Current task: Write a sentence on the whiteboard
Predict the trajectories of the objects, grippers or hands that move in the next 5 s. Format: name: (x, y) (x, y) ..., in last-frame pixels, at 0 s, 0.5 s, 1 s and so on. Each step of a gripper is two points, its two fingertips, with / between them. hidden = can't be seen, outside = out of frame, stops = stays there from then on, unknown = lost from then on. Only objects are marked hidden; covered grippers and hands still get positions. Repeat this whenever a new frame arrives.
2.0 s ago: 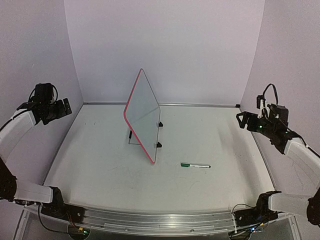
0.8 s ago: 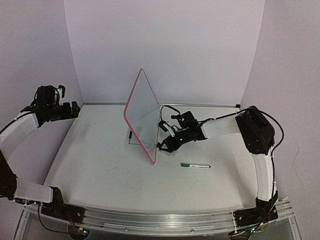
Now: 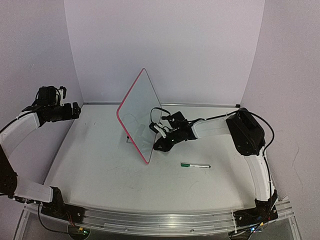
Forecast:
pink-framed whiteboard: (141, 116) (138, 115) (141, 116) (158, 116) (168, 116) stops
white marker: (196, 166) (196, 166) (196, 166) (196, 166) (196, 166) (196, 166) (196, 166) (196, 167) (197, 170) (196, 170) (191, 172)
left gripper: (79, 111)/(81, 109) (79, 111)/(81, 109) (79, 111)/(81, 109) (78, 109)/(80, 107) (78, 109)/(80, 106) (78, 109)/(80, 106) (81, 113)/(82, 111) (93, 130)/(95, 127) (100, 136)/(101, 134) (106, 142)/(107, 139) (121, 154)/(122, 151)
right gripper: (154, 149)/(154, 144) (149, 149)/(150, 145) (145, 154)/(148, 149) (146, 152)/(151, 151) (153, 151)/(159, 150) (152, 153)/(159, 151) (160, 154)/(161, 149) (181, 156)/(180, 152) (186, 169)/(185, 165) (186, 167)/(185, 162) (181, 163)/(180, 159)

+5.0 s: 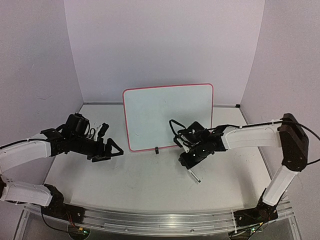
white marker: (191, 172) (172, 169) (167, 170) (167, 171) (167, 171) (163, 162) (158, 123) (163, 120) stops
green marker cap: (182, 162) (160, 157) (154, 158) (155, 158) (156, 158) (151, 152) (145, 119) (147, 116) stops
left gripper: (122, 155)/(123, 151) (150, 159)/(150, 155) (155, 154)/(155, 151) (156, 155)/(156, 152) (156, 157)/(156, 154) (150, 149)/(150, 147) (141, 119)/(141, 116) (144, 115)/(144, 113) stops
right gripper: (181, 163)/(180, 158) (162, 161)/(162, 158) (156, 162)/(156, 159) (156, 162)/(156, 159) (156, 162)/(156, 159) (156, 148)/(155, 145) (162, 131)/(162, 128) (160, 120)/(160, 117) stops

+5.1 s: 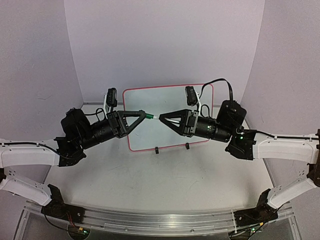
white marker: (164, 119) (165, 119) (166, 124) (171, 130) (174, 135) (175, 140) (180, 138) (183, 137) (171, 127) (159, 113) (153, 109)
green marker cap: (148, 116) (148, 116) (141, 118) (124, 126) (120, 163) (121, 170) stops
left gripper: (145, 116)/(145, 113) (145, 116)/(145, 113) (138, 118)/(138, 115) (122, 126)/(123, 124) (119, 162)/(120, 160) (120, 165)/(121, 163) (120, 156)/(121, 153) (120, 144)/(120, 141) (121, 125)/(121, 122) (123, 109)/(123, 107) (125, 107)/(125, 104)
right gripper: (159, 119)/(159, 116) (160, 119)/(160, 116) (165, 125)/(165, 122) (169, 131)/(170, 128) (171, 136)/(171, 134) (171, 140)/(172, 138) (176, 139)/(177, 136) (179, 137)/(179, 135) (167, 127)/(167, 124) (156, 113)/(157, 110) (149, 109)/(149, 107)

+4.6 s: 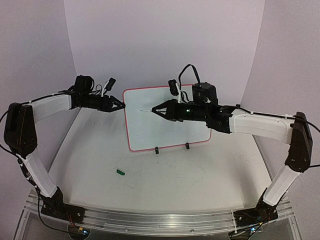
white marker: (155, 111) (152, 109) (148, 106) (146, 103) (143, 99) (142, 96) (141, 102) (142, 109) (142, 99) (141, 96) (141, 100)
right gripper: (152, 111)/(152, 109) (148, 109)/(148, 107) (145, 106)/(145, 104) (142, 103)/(142, 101) (139, 100)/(139, 98) (137, 97)/(138, 95) (137, 103)/(138, 101) (138, 109)/(139, 107) (138, 100)/(138, 98) (136, 96)/(137, 94) (137, 100)/(137, 98)

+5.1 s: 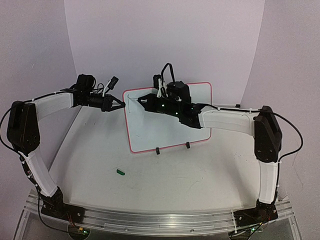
white marker: (142, 100) (142, 103) (143, 105) (142, 106) (146, 108) (143, 113) (141, 113) (144, 107) (147, 104) stops
right gripper: (138, 101)/(138, 98) (138, 103)/(139, 101) (139, 105)/(139, 103) (138, 107)/(139, 105) (142, 108)/(142, 106) (139, 113)/(140, 111) (137, 113)/(138, 111) (140, 108)/(140, 106) (143, 104)/(143, 103) stops

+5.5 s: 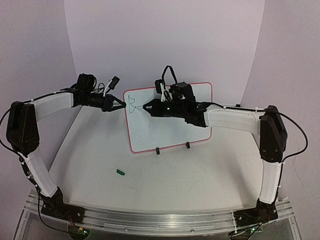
white marker: (146, 107) (149, 109) (150, 112) (150, 110) (152, 109) (156, 106) (156, 105) (157, 107) (157, 110) (158, 111) (158, 104)
right gripper: (143, 108)/(143, 106) (145, 110)/(145, 108) (146, 112)/(146, 111) (146, 111)/(146, 109) (148, 109)/(148, 107) (152, 106)/(152, 104) (152, 105)/(153, 103) (153, 107)/(153, 105) (153, 111)/(154, 108) (154, 111)/(154, 109) (154, 105)/(154, 103)

